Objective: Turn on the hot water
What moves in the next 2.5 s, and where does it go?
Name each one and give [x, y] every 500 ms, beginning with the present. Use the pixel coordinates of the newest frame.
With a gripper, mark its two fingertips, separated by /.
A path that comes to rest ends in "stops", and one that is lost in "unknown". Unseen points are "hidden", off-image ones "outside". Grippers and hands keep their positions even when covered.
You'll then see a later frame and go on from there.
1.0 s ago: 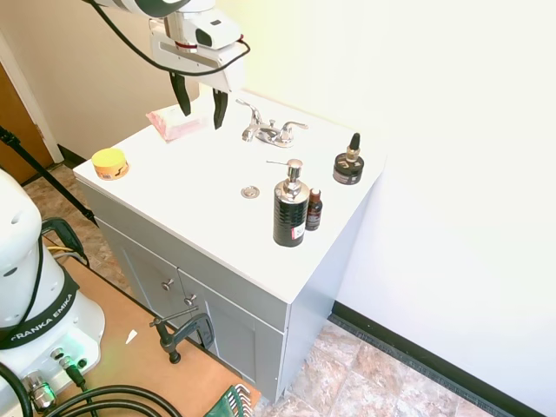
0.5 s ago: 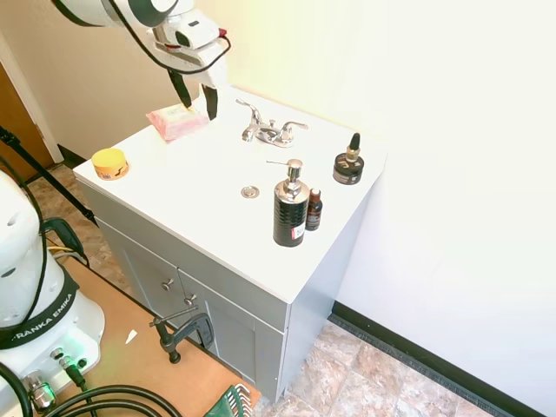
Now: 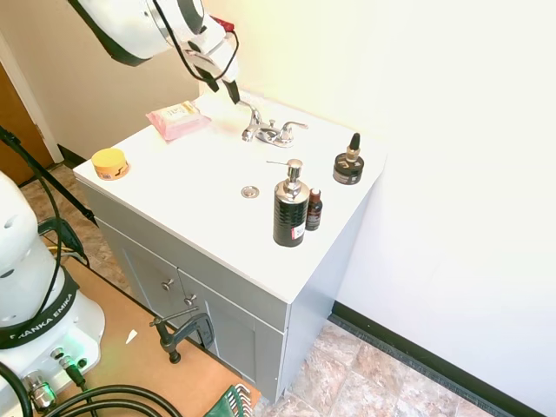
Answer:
robot gripper with black fingers: [216, 91]/[236, 103] [229, 93]/[247, 105] [238, 100]/[257, 111] [240, 107]/[258, 119] [236, 117]/[255, 128] [235, 123]/[253, 133]

